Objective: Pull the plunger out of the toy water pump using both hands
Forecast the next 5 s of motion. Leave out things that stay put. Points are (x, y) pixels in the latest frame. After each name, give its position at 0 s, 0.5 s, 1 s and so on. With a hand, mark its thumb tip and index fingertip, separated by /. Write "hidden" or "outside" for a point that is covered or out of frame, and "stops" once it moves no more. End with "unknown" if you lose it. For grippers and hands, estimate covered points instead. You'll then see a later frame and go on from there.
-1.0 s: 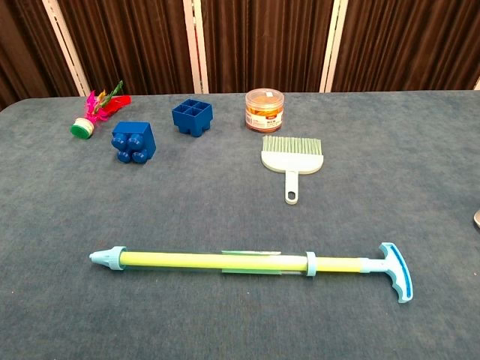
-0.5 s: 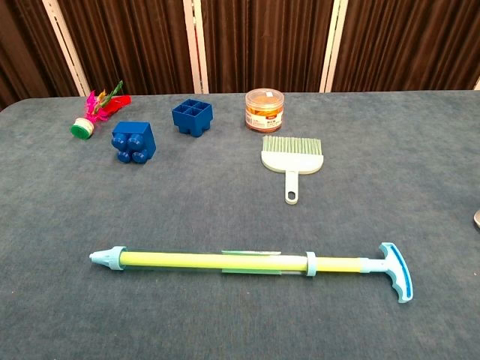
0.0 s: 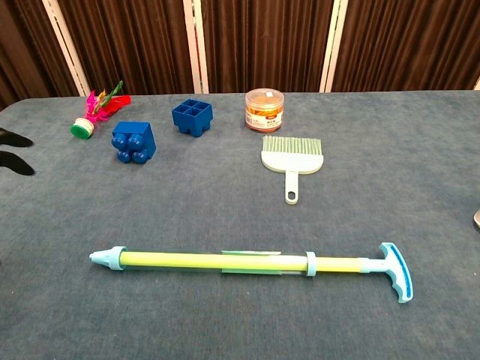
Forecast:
blue and yellow toy water pump: (257, 263) (257, 263) (257, 263) (257, 258) (256, 258) (246, 243) (258, 247) (286, 260) (296, 265) (297, 267) (298, 253)
left robot hand: (0, 262)/(34, 173) (92, 270)/(106, 214) (144, 271)/(150, 232) (157, 263)/(161, 235) (152, 265)/(152, 242) (149, 264)/(145, 241) (158, 268)/(155, 243) (181, 279)/(179, 253) (189, 281)/(187, 256) (190, 279)/(187, 254) (186, 269)/(183, 243)
right robot hand: outside outside outside outside outside outside (478, 255)/(470, 203) (442, 261)/(420, 215) (420, 280)/(400, 240) (413, 283)/(409, 257) (428, 260)/(430, 242)

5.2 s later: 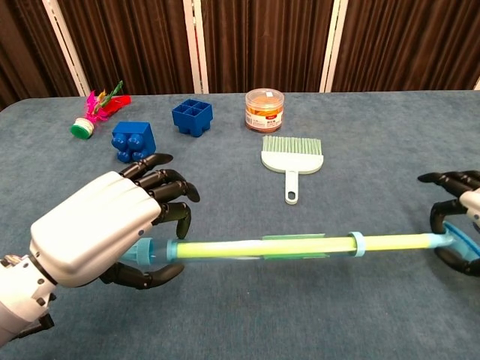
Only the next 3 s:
blue and yellow toy water pump: (299, 246) (306, 229) (310, 222) (302, 221) (303, 227) (316, 236) (313, 261)
left robot hand: (184, 265)/(181, 238) (169, 262)/(167, 231) (146, 271)/(146, 236) (124, 287)/(126, 248) (105, 286)/(101, 260) (94, 264)/(75, 268) (68, 258)/(98, 163)
right robot hand: (436, 250)/(438, 233) (477, 217)/(477, 199) outside outside outside outside outside

